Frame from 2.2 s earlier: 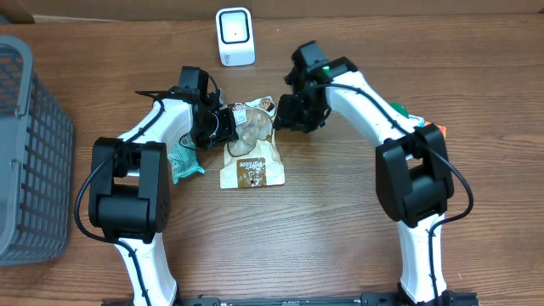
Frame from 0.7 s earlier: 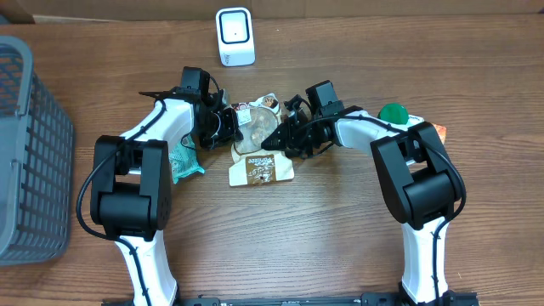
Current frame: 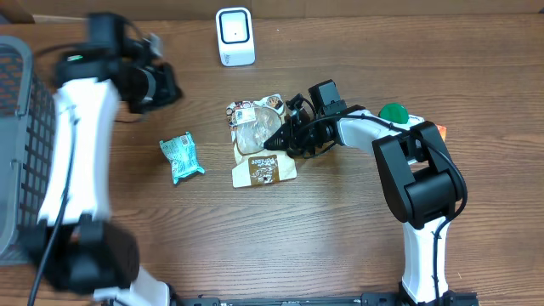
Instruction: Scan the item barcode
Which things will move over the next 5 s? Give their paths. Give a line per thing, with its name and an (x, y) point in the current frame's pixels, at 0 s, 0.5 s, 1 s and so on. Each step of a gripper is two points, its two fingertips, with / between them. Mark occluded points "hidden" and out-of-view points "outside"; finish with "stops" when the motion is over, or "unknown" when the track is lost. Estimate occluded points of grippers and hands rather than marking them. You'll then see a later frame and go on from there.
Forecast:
beige and brown snack pouch: (260, 141) (277, 134) (280, 125) (293, 82) (296, 40) (274, 33) (258, 30) (255, 30) (286, 49) (359, 96) (419, 119)
robot's left gripper: (176, 93)/(177, 93) (129, 102)/(141, 98) (93, 108)/(139, 96) stops
robot's right gripper: (268, 148)/(271, 149) (283, 137)/(285, 137) (288, 127)/(290, 126) (307, 110)/(309, 109) (292, 1)/outside (268, 20)/(268, 19) (266, 34)/(266, 34) (265, 35)/(265, 35) (274, 39)/(274, 39) (354, 95)/(354, 95) (441, 103)/(441, 103)

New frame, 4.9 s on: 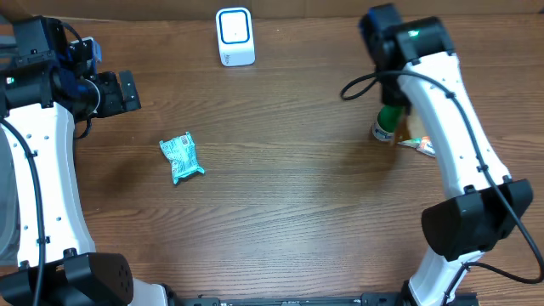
beige and brown snack pouch: (416, 115) (427, 131) (436, 144) (440, 150) stops
teal wipes packet: (182, 157) (182, 157) (182, 157) (182, 157) (182, 157) (182, 157) (182, 157) (183, 157) (182, 159) (201, 158) (233, 156)
robot's right gripper: (422, 98)/(423, 98) (447, 131)/(447, 131) (431, 137)/(458, 132) (405, 114)/(436, 110) (316, 73)/(337, 73) (232, 104)/(250, 101) (198, 145)/(211, 141) (192, 160)/(206, 157) (193, 169)/(200, 168) (208, 166)/(208, 166) (254, 158)/(255, 158)

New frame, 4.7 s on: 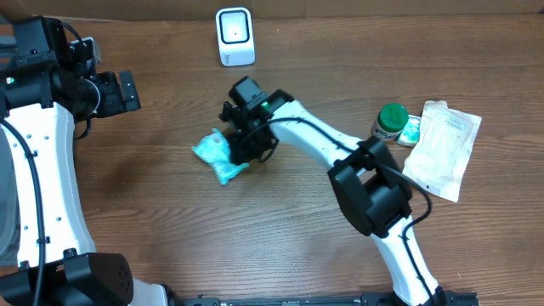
teal wipes packet: (219, 156) (245, 156) (256, 155) stops
robot's left gripper: (91, 109)/(137, 96) (91, 109)/(137, 96) (91, 109)/(137, 96) (91, 109)/(137, 96) (92, 105)/(138, 91) (123, 98)/(143, 90) (209, 106)/(209, 106) (237, 131)/(237, 131) (241, 146)/(241, 146) (241, 147)/(242, 147) (243, 151)/(243, 150)
robot's right gripper: (235, 161)/(235, 161) (262, 155)/(264, 154) (251, 129)/(261, 124) (236, 170)/(245, 167) (248, 184)/(256, 182) (266, 168)/(274, 166) (292, 116)/(300, 113) (281, 118)/(286, 117) (280, 117)/(284, 116) (263, 145)/(265, 144) (263, 150)/(265, 150)

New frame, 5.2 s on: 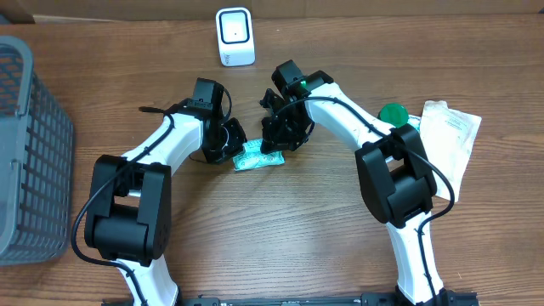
teal wipes packet: (258, 153) (266, 151) (264, 152) (262, 152) (260, 152) (261, 153) (261, 153) (261, 154) (274, 145) (291, 134) (290, 132)
robot's left gripper: (243, 151)/(243, 151) (247, 151)/(247, 151) (245, 152)/(245, 152) (223, 115)/(231, 113) (210, 118)/(215, 116) (236, 143)/(236, 143) (246, 153)/(246, 153) (246, 153)/(246, 153) (235, 146)/(235, 146) (155, 98)/(159, 96) (96, 109)/(136, 96)
robot's right gripper: (266, 152)/(269, 152) (295, 140)/(304, 141) (303, 139)/(315, 140) (302, 138)/(314, 139) (275, 140)/(289, 140) (266, 143)/(279, 144) (270, 146)/(278, 147) (269, 153)/(273, 154) (272, 156)/(274, 156) (303, 129)/(304, 129) (304, 132)/(304, 132)

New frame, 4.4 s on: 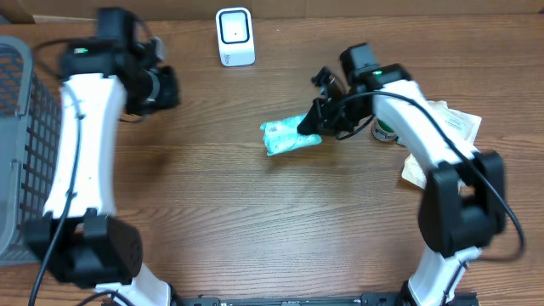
teal wipes packet: (291, 134) (290, 133) (290, 131) (289, 129) (291, 108) (294, 87) (271, 44) (250, 14) (246, 20) (244, 18) (244, 13)
robot's left gripper: (172, 101)/(176, 100) (104, 106)/(127, 98) (95, 109)/(137, 95) stops
robot's right gripper: (301, 131)/(302, 131) (304, 132)/(304, 132) (304, 131)/(304, 131) (301, 125)/(301, 125) (310, 93)/(310, 93) (312, 86)/(312, 86) (290, 1)/(290, 0) (254, 14)/(254, 14) (248, 23)/(248, 23) (246, 17)/(246, 17) (249, 21)/(249, 21)

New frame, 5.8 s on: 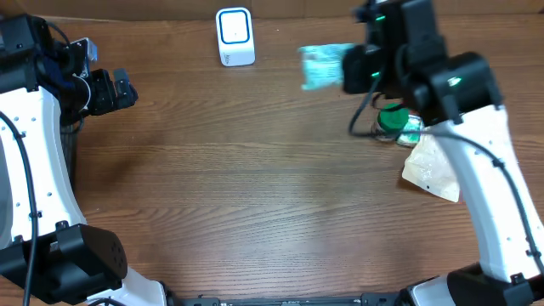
teal wipes packet: (330, 66) (422, 85) (448, 116) (436, 127) (430, 132) stops
robot's right gripper: (349, 67)/(349, 67) (459, 81)/(459, 81) (460, 121)/(460, 121) (451, 132)/(452, 133) (444, 131)/(453, 141) (428, 109)/(442, 118) (392, 130)/(428, 133) (397, 161)/(447, 163) (404, 134)/(457, 133) (396, 126)/(450, 115) (382, 165)/(430, 153)

